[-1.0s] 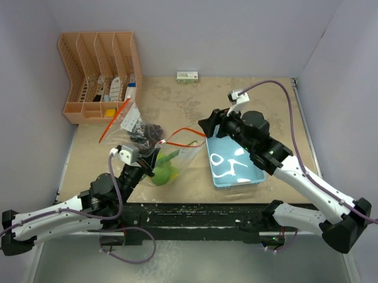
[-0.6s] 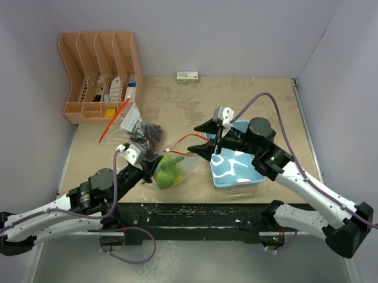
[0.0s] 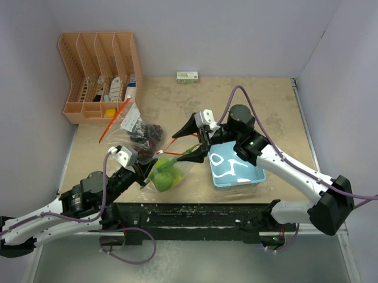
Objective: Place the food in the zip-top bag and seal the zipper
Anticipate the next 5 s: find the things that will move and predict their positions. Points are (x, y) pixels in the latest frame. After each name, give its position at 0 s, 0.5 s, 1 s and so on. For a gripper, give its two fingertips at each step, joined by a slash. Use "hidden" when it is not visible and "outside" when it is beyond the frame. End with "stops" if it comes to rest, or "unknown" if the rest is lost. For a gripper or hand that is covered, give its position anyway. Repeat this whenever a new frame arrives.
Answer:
zip-top bag with green and yellow produce: (172, 165) (172, 166) (174, 167) (177, 168) (179, 172) (180, 176) (179, 178) (176, 177) stops
robot's left gripper: (158, 158)/(158, 158) (158, 158)/(158, 158) (157, 158)/(159, 159) (163, 153)/(169, 160) (162, 153)/(168, 161) (176, 160)/(180, 167) (176, 165)/(176, 165) (169, 163)/(169, 163) stops
robot's right gripper: (176, 159)/(172, 138) (162, 164)/(158, 148) (160, 150)/(160, 150) (163, 153)/(163, 152) (169, 159)/(169, 159) (170, 161)/(170, 161) (169, 164)/(169, 163) (172, 156)/(170, 144) (170, 160)/(165, 147) (169, 163)/(164, 153) (167, 161)/(163, 153)

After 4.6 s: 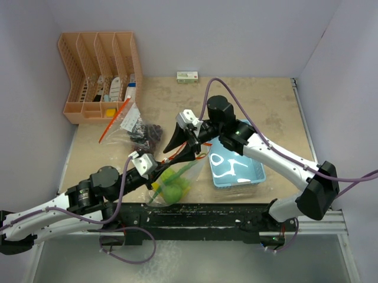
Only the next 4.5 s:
zip-top bag with green and yellow produce: (177, 176) (177, 176) (177, 176) (176, 176) (166, 174) (152, 171) (142, 163) (148, 152) (176, 148) (185, 156)
robot's left gripper: (171, 164)/(171, 164) (171, 163)/(171, 163) (171, 163)/(171, 163) (170, 162)/(170, 162) (159, 158)/(159, 158) (147, 153)/(147, 153) (124, 138)/(124, 138) (135, 128)/(135, 128) (164, 113)/(173, 116) (142, 113)/(164, 117)
robot's right gripper: (169, 163)/(164, 153) (167, 161)/(163, 153) (167, 163)/(162, 153) (163, 159)/(163, 158) (166, 156)/(165, 155) (172, 149)/(171, 148) (182, 143)/(182, 141) (185, 138)/(192, 125) (196, 119)/(214, 111) (202, 116)/(222, 112)

